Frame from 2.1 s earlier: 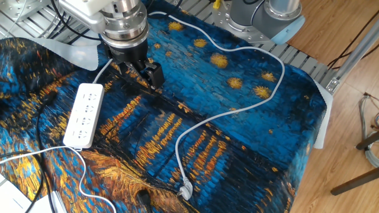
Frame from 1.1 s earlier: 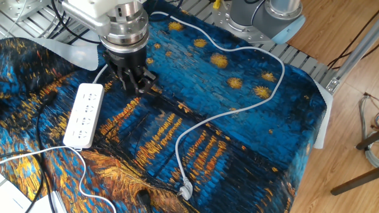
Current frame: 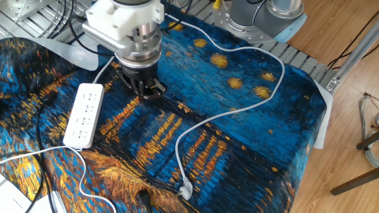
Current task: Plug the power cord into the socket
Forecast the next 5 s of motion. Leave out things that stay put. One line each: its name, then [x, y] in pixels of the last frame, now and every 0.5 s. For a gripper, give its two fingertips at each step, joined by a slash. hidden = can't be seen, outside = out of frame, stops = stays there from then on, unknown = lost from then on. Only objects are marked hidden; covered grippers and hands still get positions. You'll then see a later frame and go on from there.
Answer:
gripper: [147, 101]/[141, 97] [149, 100]/[143, 96] [142, 95]/[136, 91] [141, 95]/[135, 92] [138, 97]/[131, 95] [141, 111]/[134, 109] [142, 132]/[135, 130] [146, 130]/[138, 129] [144, 147]/[135, 146] [143, 172]/[134, 171] [144, 176]/[130, 177]

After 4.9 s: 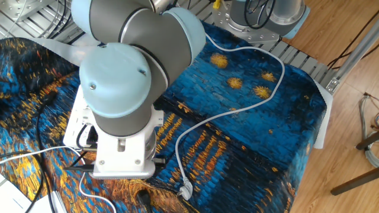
gripper: [144, 175]/[131, 175] [147, 183]/[131, 185] [152, 189]/[133, 193] [151, 194]/[132, 199] [151, 196]/[133, 201] [153, 197]/[135, 203] [152, 196]/[134, 202] [151, 195]/[133, 201] [154, 195]/[137, 201] stops

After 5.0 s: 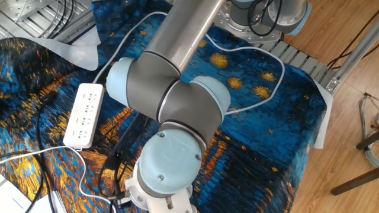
black power cord plug: hidden hidden hidden hidden hidden [131, 159] [131, 157] [133, 160] [127, 156] [99, 144] [96, 142]
gripper: [153, 195]/[137, 201] [153, 195]/[138, 200] [153, 195]/[140, 199] [150, 193]/[143, 195] [149, 183]/[142, 185] [145, 162]/[138, 166] [133, 152]/[127, 157] [134, 154]/[129, 160] [136, 156]/[132, 162] [112, 139]/[109, 146] [103, 134]/[100, 141]

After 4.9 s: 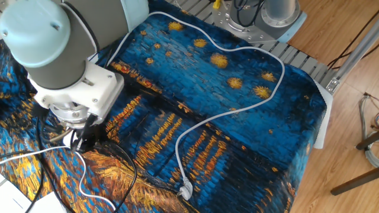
black power cord plug: [96, 141] [93, 142] [80, 129] [79, 121] [79, 116] [83, 116] stops
gripper: [103, 134]/[100, 141] [101, 138]/[97, 144] [83, 127]/[79, 133] [78, 113]/[76, 120] [77, 113]/[75, 119] [85, 113]/[83, 119] stops

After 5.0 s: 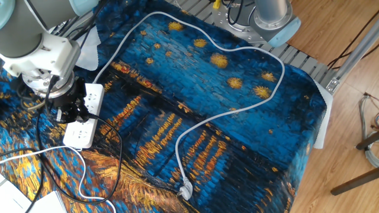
black power cord plug: [83, 116] [83, 114] [83, 109] [85, 104] stops
gripper: [86, 111]/[83, 117] [86, 110]/[82, 116] [87, 104]/[83, 110] [89, 100]/[86, 106] stops

